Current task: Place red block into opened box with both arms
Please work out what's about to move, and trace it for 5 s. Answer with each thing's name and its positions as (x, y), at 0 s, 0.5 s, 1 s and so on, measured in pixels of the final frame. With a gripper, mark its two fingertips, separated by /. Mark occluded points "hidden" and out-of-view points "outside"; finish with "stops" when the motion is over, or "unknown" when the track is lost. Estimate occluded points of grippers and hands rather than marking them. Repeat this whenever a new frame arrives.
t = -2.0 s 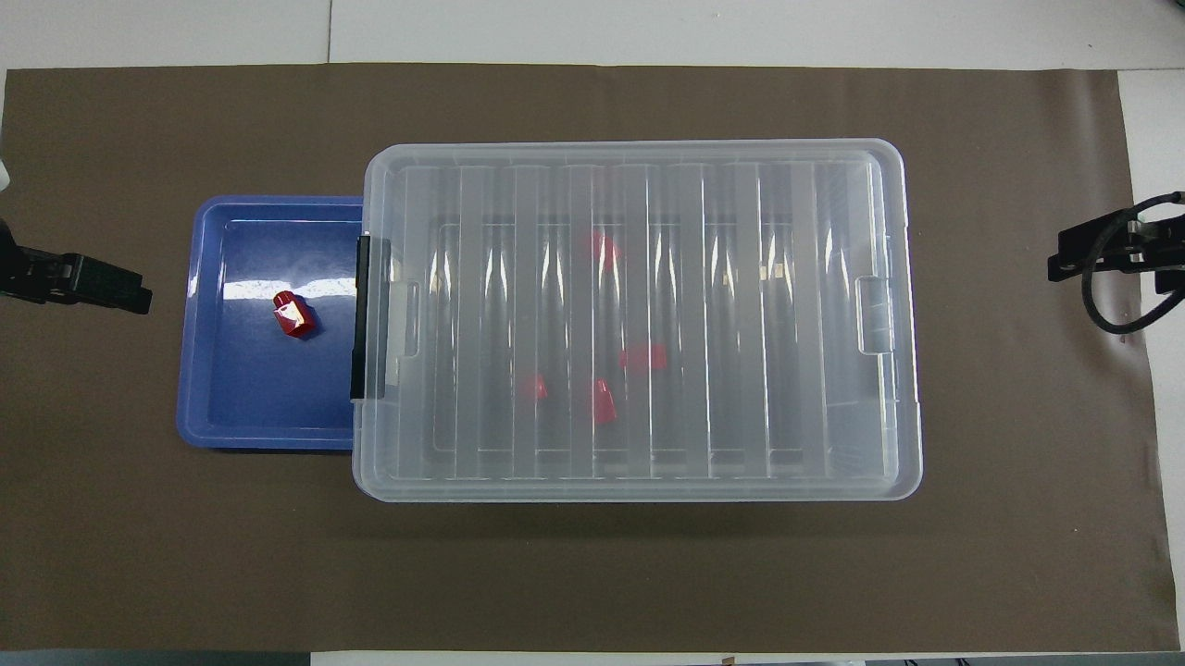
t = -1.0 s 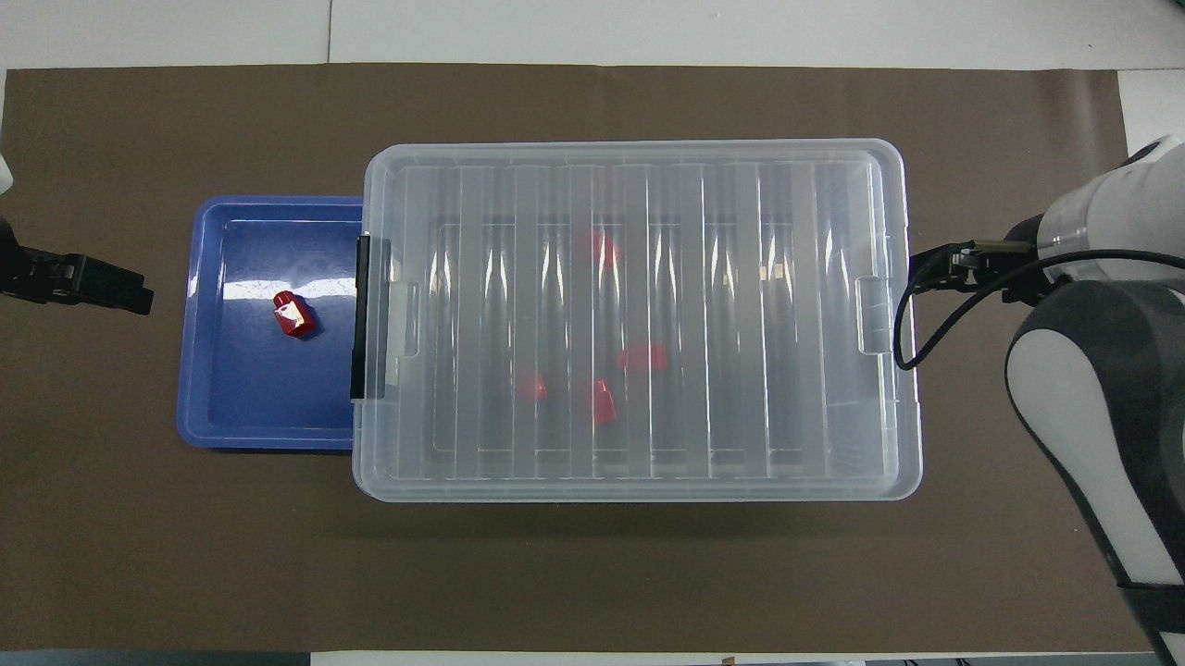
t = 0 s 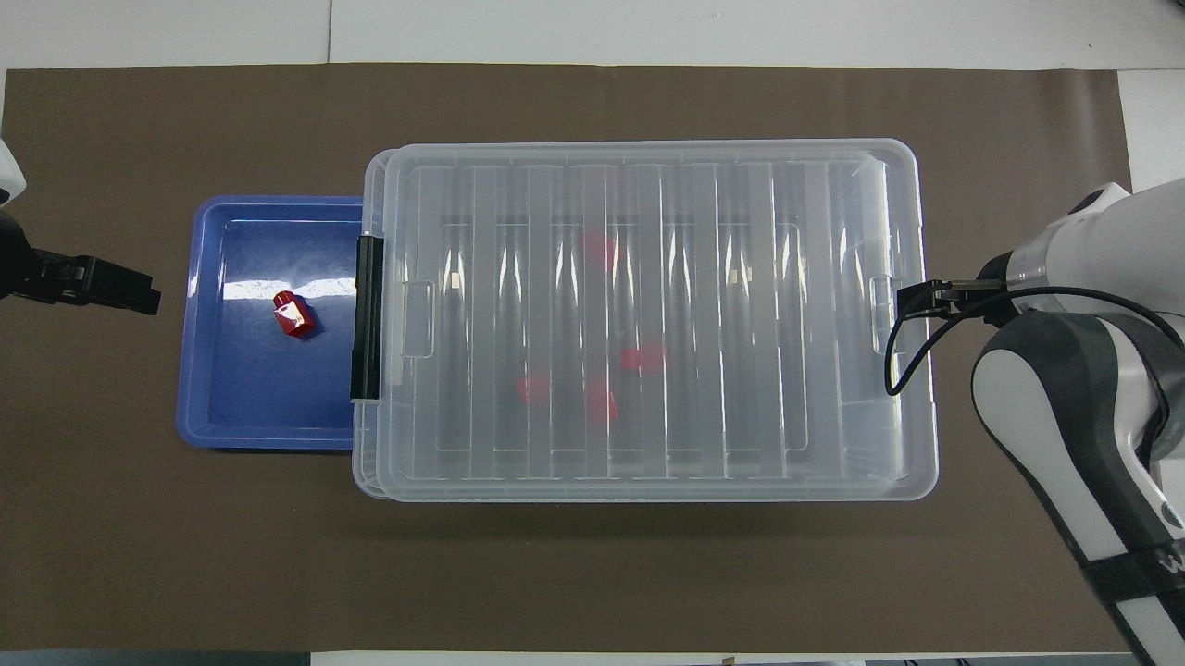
clear plastic lid: (654, 320) (709, 320) (787, 322) (826, 322) (855, 322) (873, 322) stops
red block: (293, 313) (293, 313) (293, 313) (293, 313) (293, 313) (291, 307) (288, 275) (322, 239) hidden hidden hidden
robot's left gripper: (141, 299)/(45, 290) (201, 282)/(111, 282) (297, 298)/(223, 314) (322, 307)/(257, 327) (330, 305)/(268, 325) (319, 306)/(288, 320) (283, 280)/(259, 290) (338, 248)/(309, 254) (482, 289)/(454, 290) (524, 292)/(500, 292) (531, 292)/(501, 293)
robot's right gripper: (982, 311)/(905, 309) (1037, 303)/(961, 307) (1119, 305)/(1042, 313) (1162, 308)/(1084, 319) outside/(1116, 317) outside/(1135, 318) outside/(1136, 314) (1161, 281)/(1074, 289) (1096, 292)/(1001, 292) (1105, 293)/(1009, 292) (1106, 294)/(1011, 292)

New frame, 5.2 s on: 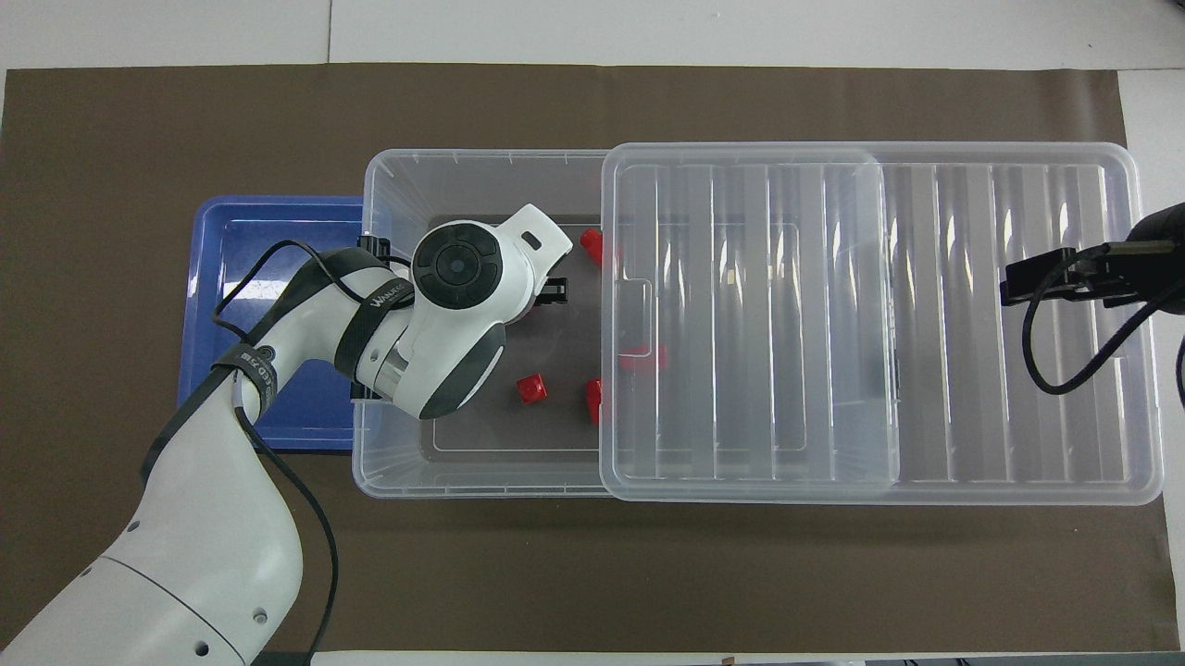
clear plastic lid: (876, 322) (876, 322) (876, 322) (876, 322) (876, 322) (840, 318) (760, 320) (696, 322) (650, 322) (636, 322) (635, 322)
robot's left gripper: (540, 288)/(491, 290) (508, 277)/(431, 281) (414, 268)/(332, 270) (307, 278)/(223, 271) (236, 281)/(144, 272) (185, 280)/(87, 270) (186, 298)/(88, 288) (186, 299)/(88, 288) (168, 297)/(69, 289) (138, 294)/(40, 291) (134, 296)/(36, 290)
robot's right gripper: (1106, 294)/(1011, 292) (1118, 292)/(1043, 293) (1180, 311)/(1179, 311) (1177, 313)/(1176, 313) (1160, 315)/(1159, 315) (1136, 308)/(1136, 308) (1023, 298)/(1022, 298) (968, 301)/(967, 301) (927, 303)/(926, 303) (916, 304)/(915, 304) (932, 295)/(932, 295)

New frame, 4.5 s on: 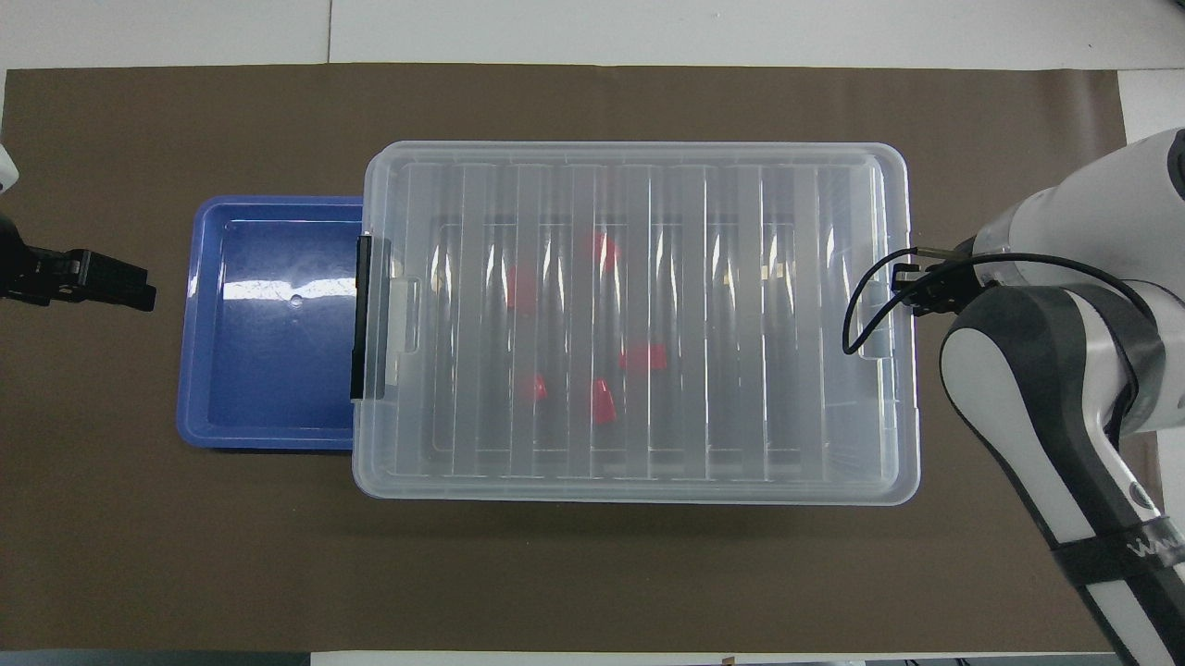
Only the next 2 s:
robot's right gripper: (916, 304)/(915, 304) (937, 292)/(937, 291) (1051, 290)/(1006, 282) (1147, 297)/(1049, 278) (1153, 290)/(1055, 276)

